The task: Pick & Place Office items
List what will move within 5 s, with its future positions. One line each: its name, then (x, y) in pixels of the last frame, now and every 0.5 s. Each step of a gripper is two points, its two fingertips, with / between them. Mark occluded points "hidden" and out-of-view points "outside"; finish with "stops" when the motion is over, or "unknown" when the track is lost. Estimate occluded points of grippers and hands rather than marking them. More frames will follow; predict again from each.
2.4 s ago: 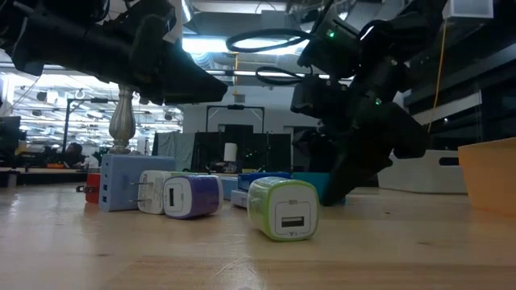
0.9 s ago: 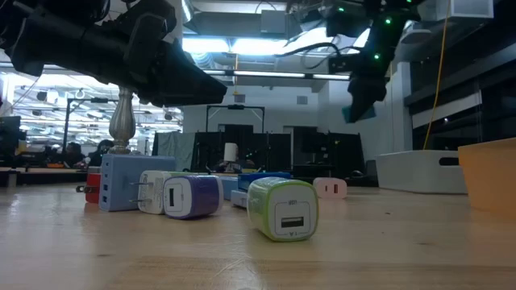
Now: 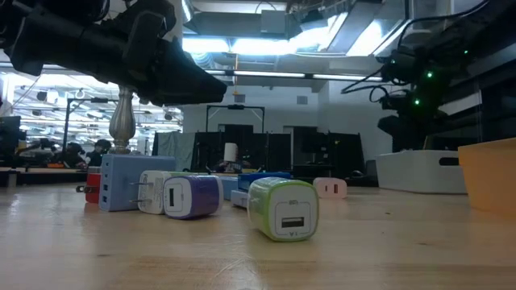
robot's left gripper: (223, 98)/(228, 92) (223, 100)/(228, 94) (223, 100)/(228, 94) (202, 157)/(201, 159) (196, 124)/(175, 131) (188, 135)/(148, 145) (199, 169)/(160, 180) (202, 171)/(163, 182) (198, 191)/(156, 200) (194, 202)/(162, 206) (197, 183)/(179, 187)
robot's right gripper: (393, 152)/(405, 148) (364, 131)/(378, 131) (328, 102)/(334, 112) (310, 82)/(312, 97) (308, 76)/(309, 92) (305, 65)/(305, 82) (306, 64)/(305, 81) (306, 64)/(305, 80) (306, 63)/(304, 79) (306, 61)/(304, 78) (301, 49)/(299, 67)

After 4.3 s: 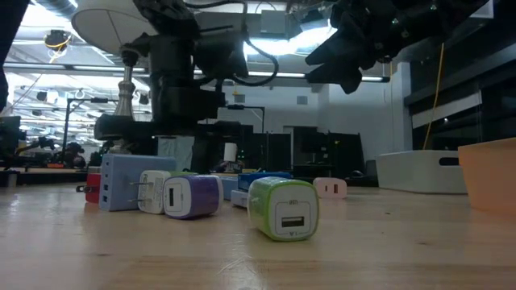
slim teal box: hidden hidden (223, 94) (231, 85) (243, 70) (255, 55) (260, 49) (260, 48) (263, 44) (311, 94) (373, 132)
robot's left gripper: (197, 201)/(158, 206) (191, 201)/(169, 203) (216, 128)/(206, 133) (243, 63)/(242, 73) (260, 44)/(261, 54) (260, 55)/(261, 65) (258, 52)/(259, 62) (257, 51)/(258, 62) (251, 38)/(253, 57) (214, 40)/(220, 41) (198, 73)/(203, 65)
robot's right gripper: (306, 61)/(304, 79) (306, 60)/(304, 77) (295, 49)/(297, 64) (288, 14)/(293, 34) (277, 35)/(284, 52) (257, 30)/(264, 46) (258, 34)/(265, 50) (262, 43)/(265, 48) (264, 47)/(267, 50) (310, 98)/(313, 99) (373, 133)/(377, 133)

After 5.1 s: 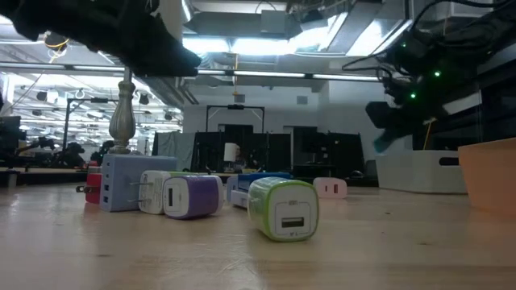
slim teal box: (386, 139) (399, 142) hidden hidden hidden hidden hidden hidden hidden hidden hidden
robot's left gripper: (198, 74)/(202, 65) (201, 57)/(206, 48) (203, 59)/(207, 52) (203, 116)/(198, 119) (217, 127)/(208, 130) (228, 145)/(194, 151) (259, 156)/(219, 164) (267, 171)/(226, 181) (271, 170)/(232, 180) (271, 170)/(232, 180) (273, 198)/(234, 207)
robot's right gripper: (387, 139)/(391, 138) (396, 141)/(404, 141) (383, 139)/(396, 140) (333, 84)/(341, 94) (330, 69)/(337, 81) (330, 65)/(336, 77) stops

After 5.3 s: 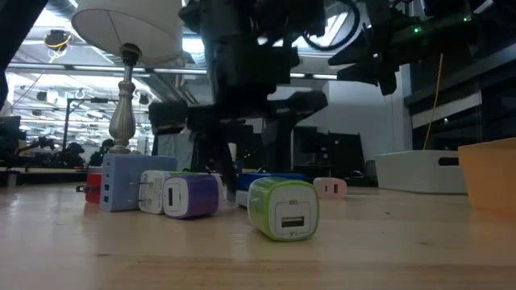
robot's left gripper: (276, 188)/(238, 196) (258, 180)/(223, 185) (249, 171)/(209, 171) (293, 145)/(245, 151) (292, 166)/(242, 172) (287, 171)/(241, 177) (278, 173)/(233, 176) (280, 175)/(238, 179) (279, 176)/(234, 179) (272, 189)/(237, 192) (270, 188)/(240, 191)

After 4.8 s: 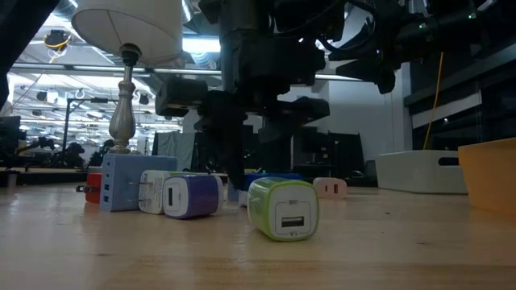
dark blue box: (270, 182) (279, 166) (295, 140) (303, 109) (311, 79) (313, 65) (317, 56) (326, 34) (327, 35) (328, 36) (346, 48)
robot's left gripper: (271, 188)/(240, 191) (270, 186)/(244, 189) (294, 146)/(271, 148) (306, 133)/(296, 138) (301, 84)/(301, 92) (313, 52)/(315, 63) (313, 44)/(318, 54) (319, 36)/(324, 46) (322, 40)/(327, 51) (331, 34)/(335, 45) (331, 32)/(335, 43)
robot's right gripper: (329, 57)/(333, 71) (329, 57)/(333, 71) (329, 57)/(333, 71) (335, 57)/(343, 64) (356, 67)/(364, 73) (346, 56)/(354, 63) (346, 47)/(353, 55) (344, 31)/(349, 42) (344, 22)/(348, 34) (344, 22)/(348, 34) (345, 25)/(346, 29)

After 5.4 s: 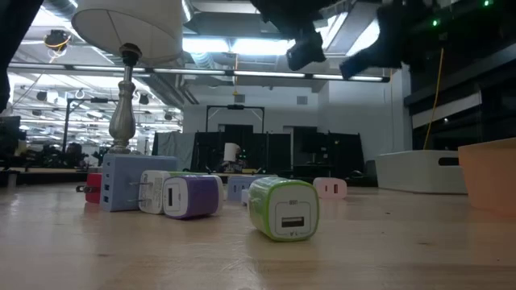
dark blue box: (364, 60) (387, 79) (411, 98) (424, 110) (421, 107) (421, 109) (424, 119) hidden hidden hidden hidden
robot's left gripper: (319, 41)/(324, 60) (321, 79)/(329, 87) (342, 77)/(347, 76) (344, 47)/(350, 41) outside (193, 45)/(194, 37) (186, 41)/(187, 31) (186, 41)/(186, 31) (187, 45)/(186, 36) (208, 80)/(204, 74) (205, 111)/(205, 105)
robot's right gripper: (355, 62)/(357, 63) (384, 103)/(389, 103) (411, 114)/(415, 114) (417, 110)/(421, 111) (414, 111)/(418, 111) (413, 103)/(417, 104) (419, 122)/(423, 122) (412, 116)/(423, 118) (385, 90)/(399, 100) (377, 66)/(383, 78) (376, 56)/(380, 70)

